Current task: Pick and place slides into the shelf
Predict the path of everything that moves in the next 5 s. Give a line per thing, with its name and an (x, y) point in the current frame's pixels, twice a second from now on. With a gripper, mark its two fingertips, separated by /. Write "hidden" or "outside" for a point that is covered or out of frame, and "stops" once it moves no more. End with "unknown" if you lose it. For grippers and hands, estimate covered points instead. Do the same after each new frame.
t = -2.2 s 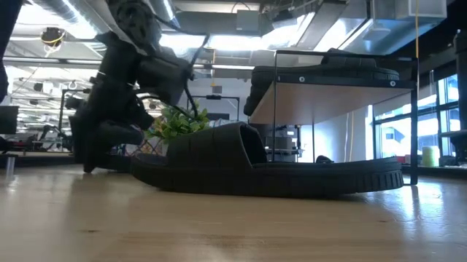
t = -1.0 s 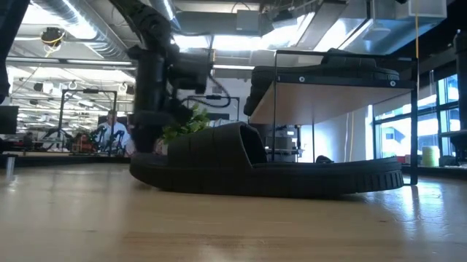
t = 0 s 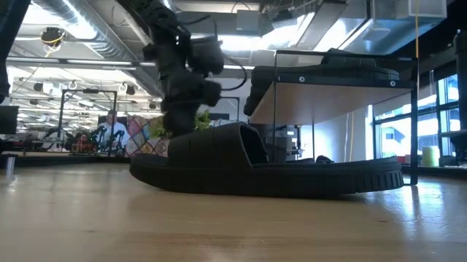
black slide sandal: (250, 159) (250, 159) (250, 159) (250, 159) (250, 159) (250, 159) (250, 159) (250, 159) (258, 159) (275, 159) (286, 160)
robot's left gripper: (190, 152)/(193, 147) (229, 67)/(230, 53) outside (159, 10)/outside (160, 81)/(165, 69) (150, 116)/(156, 105) (154, 130)/(161, 120) (161, 146)/(169, 137) (175, 163)/(185, 155) (206, 167)/(216, 159) (231, 163)/(241, 154)

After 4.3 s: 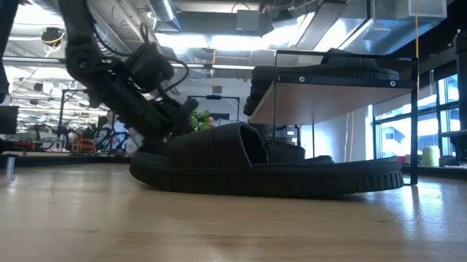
black slide sandal: (270, 159) (281, 160) (293, 160) (304, 160) stops
robot's left gripper: (192, 167)/(202, 159) (226, 164)/(236, 155) (237, 159)/(246, 149) (246, 148)/(253, 135) (253, 141)/(261, 126) (248, 149)/(256, 136) (252, 145)/(262, 134) (250, 150)/(260, 140) (248, 164)/(259, 155) (244, 163)/(255, 155) (242, 162)/(253, 155)

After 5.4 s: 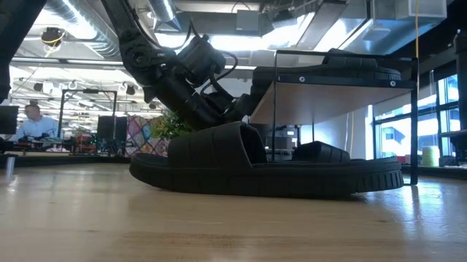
black slide sandal: (261, 167) (261, 167) (261, 167) (261, 167) (261, 167) (261, 167) (261, 167) (251, 166) (234, 166) (228, 165) (228, 165)
robot's left gripper: (241, 161)/(252, 155) (244, 158)/(255, 151) (209, 107)/(219, 99) outside outside outside (322, 101)/(355, 83) (202, 161)/(223, 163) (125, 136)/(133, 148) (164, 95)/(175, 98) (228, 60)/(253, 46)

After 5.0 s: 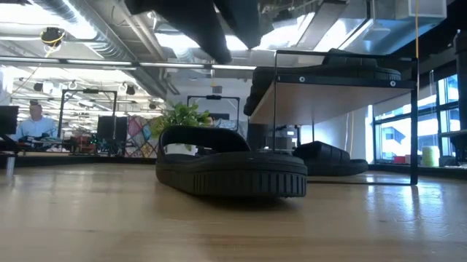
black slide sandal: (228, 165) (228, 165) (228, 165) (228, 165) (226, 165) (216, 162) (206, 160) (194, 156) (184, 126) (180, 57) (144, 26)
robot's left gripper: (228, 60)/(253, 46) (247, 69)/(267, 62) (245, 79)/(268, 73) (207, 111)/(220, 118) (186, 138)/(194, 151) (179, 130)/(183, 146) (187, 134)/(189, 149) (168, 148)/(167, 149) (165, 131)/(165, 131) (179, 73)/(179, 74) (164, 39)/(164, 40)
robot's right gripper: outside outside outside outside outside/(334, 2) outside/(327, 1) stops

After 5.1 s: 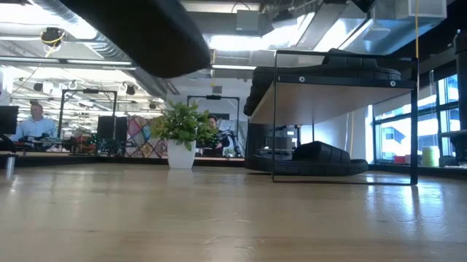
black slide sandal: (135, 22) (93, 70) (136, 116) (155, 139) (165, 149) (175, 159) (180, 162) stops
robot's left gripper: (157, 35)/(157, 35) (144, 77)/(144, 77) (183, 116)/(183, 116) (195, 131)/(195, 131) (210, 147)/(208, 148) (215, 142)/(208, 148) (218, 136)/(201, 152) (181, 96)/(169, 106) (97, 73)/(94, 53) (37, 142)/(29, 143) (54, 175)/(48, 180)

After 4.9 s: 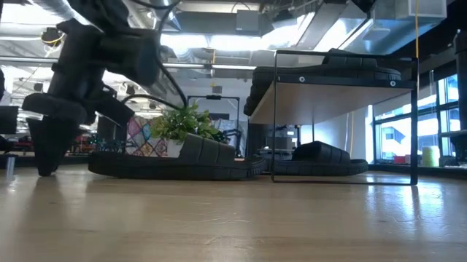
black slide sandal: (180, 162) (195, 162) (203, 163) (209, 163) (227, 163) (244, 163) (272, 164) (292, 164) (305, 164) (310, 164) (313, 164)
robot's left gripper: (53, 173)/(47, 178) (96, 175)/(94, 178) (112, 176)/(112, 177) (119, 176)/(119, 177) (128, 175)/(128, 175) (155, 168)/(158, 169) (187, 158)/(193, 156) (213, 155)/(220, 151) (226, 147)/(234, 144) (219, 152)/(226, 152) (232, 151)/(240, 151)
robot's right gripper: outside/(327, 0) outside outside/(329, 1) outside/(329, 1) outside/(330, 2) outside/(331, 3) outside/(331, 3) outside/(332, 5) outside/(341, 17) (347, 3)/(343, 19) (352, 0)/(347, 18)

